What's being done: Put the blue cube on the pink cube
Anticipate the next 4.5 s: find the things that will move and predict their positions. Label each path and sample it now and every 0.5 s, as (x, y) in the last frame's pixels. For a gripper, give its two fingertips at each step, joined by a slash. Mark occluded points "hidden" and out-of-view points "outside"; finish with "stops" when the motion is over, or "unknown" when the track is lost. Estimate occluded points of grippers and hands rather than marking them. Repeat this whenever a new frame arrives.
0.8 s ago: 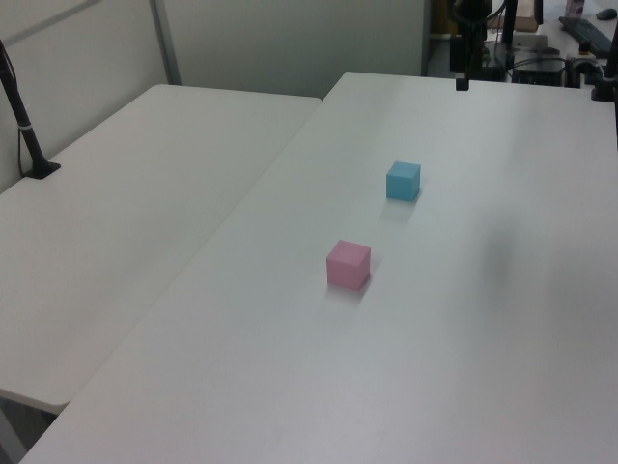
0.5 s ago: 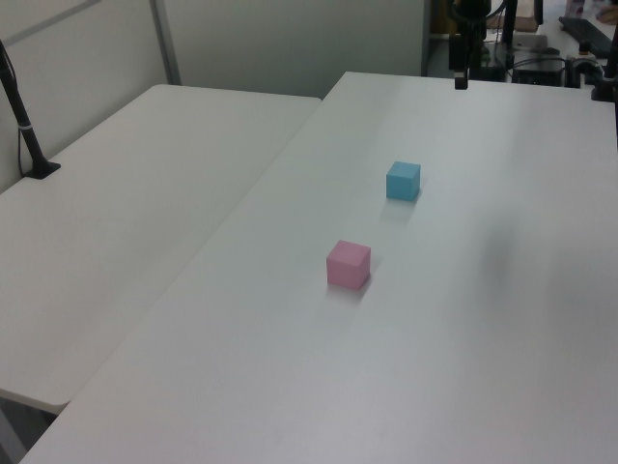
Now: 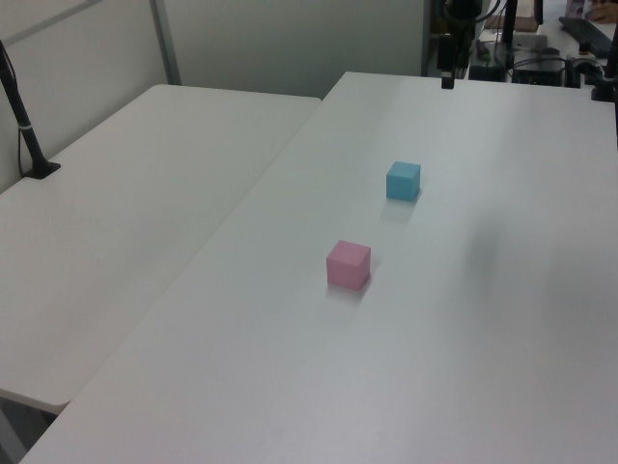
blue cube: (404, 181) (404, 181) (403, 182) (403, 181) (396, 171) (371, 188) (364, 230) (359, 235) (354, 231) (351, 240)
gripper: (462, 69)/(448, 89) (423, 105)/(407, 125) (405, 154)/(393, 176) (403, 173)/(395, 194) (401, 158)/(396, 172) (370, 179)/(362, 194) (363, 224)/(354, 242) (360, 225)/(349, 243) (358, 219)/(343, 239) (360, 215)/(340, 241)

